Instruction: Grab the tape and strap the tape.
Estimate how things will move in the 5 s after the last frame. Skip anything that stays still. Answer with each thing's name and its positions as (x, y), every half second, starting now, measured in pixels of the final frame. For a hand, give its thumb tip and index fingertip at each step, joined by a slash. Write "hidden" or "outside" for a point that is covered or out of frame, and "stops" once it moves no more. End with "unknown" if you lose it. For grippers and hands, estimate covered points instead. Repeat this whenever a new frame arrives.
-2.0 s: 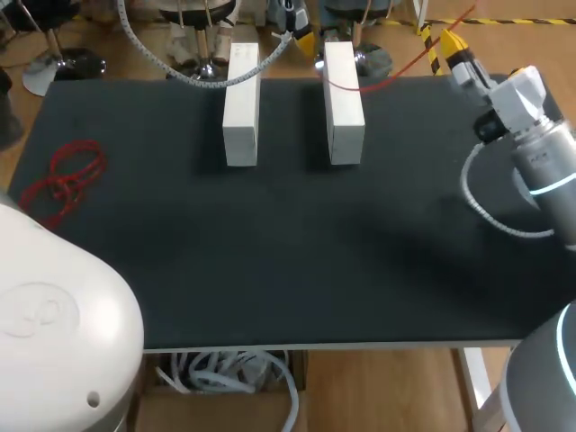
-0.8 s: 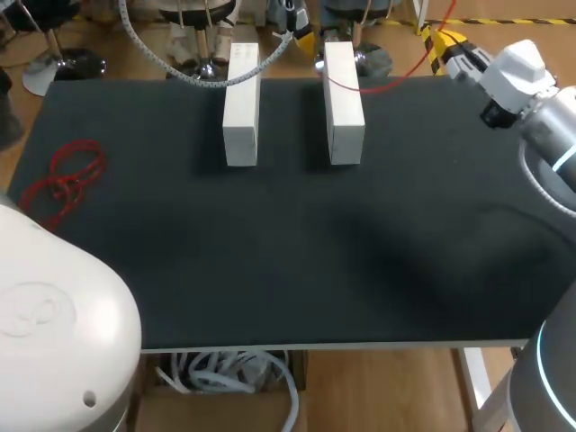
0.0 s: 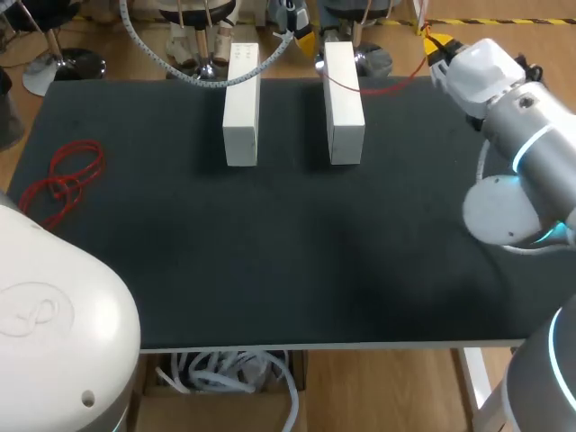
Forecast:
thin red cable: (394, 79) (391, 77) (389, 72) (385, 66) (378, 59) (380, 55) (383, 52) (383, 51) (383, 50) (381, 53) (373, 53)
robot's right gripper: (431, 40) (428, 40) (426, 43) (423, 44) (411, 32) (412, 26) (420, 19) (423, 18) (424, 17) (420, 24) (408, 21)

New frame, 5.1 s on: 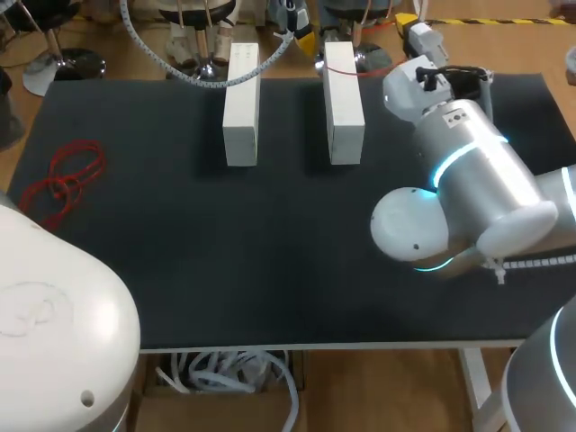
thin red cable: (371, 53) (365, 54) (360, 56) (355, 56) (353, 55) (351, 54) (350, 51) (349, 50) (346, 52) (322, 66) (282, 88)
hand on the left: (567, 18)/(552, 13) (561, 16)/(545, 12) (555, 13)/(538, 10) (549, 12)/(532, 9) (546, 12)/(529, 10) (540, 11)/(523, 9) (532, 10)/(515, 7) (526, 10)/(508, 7) (540, 12)/(524, 10) outside outside
hand on the right: outside outside outside (562, 36)/(549, 66) (558, 34)/(545, 64) (555, 34)/(542, 64) (552, 34)/(539, 64) (549, 34)/(538, 65) (553, 37)/(543, 67) (532, 35)/(521, 64) (495, 31)/(481, 58)
robot's left gripper: (305, 44) (305, 44) (305, 44) (305, 44) (305, 44) (305, 44) (305, 44) (305, 44) (305, 44) (305, 44) (270, 64)
robot's right gripper: (402, 22) (375, 21) (363, 25) (357, 28) (350, 30) (348, 34) (341, 34) (330, 37) (329, 37) (371, 37) (389, 17)

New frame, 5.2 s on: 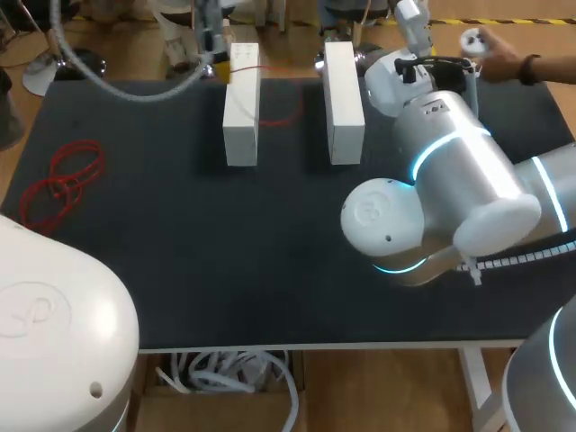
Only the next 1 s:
thin red cable: (265, 97) (169, 121) (97, 156)
hand on the right: (481, 30)/(464, 56) (423, 19)/(409, 44) (378, 22)/(360, 48)
robot's left gripper: (225, 73) (133, 97) (63, 131)

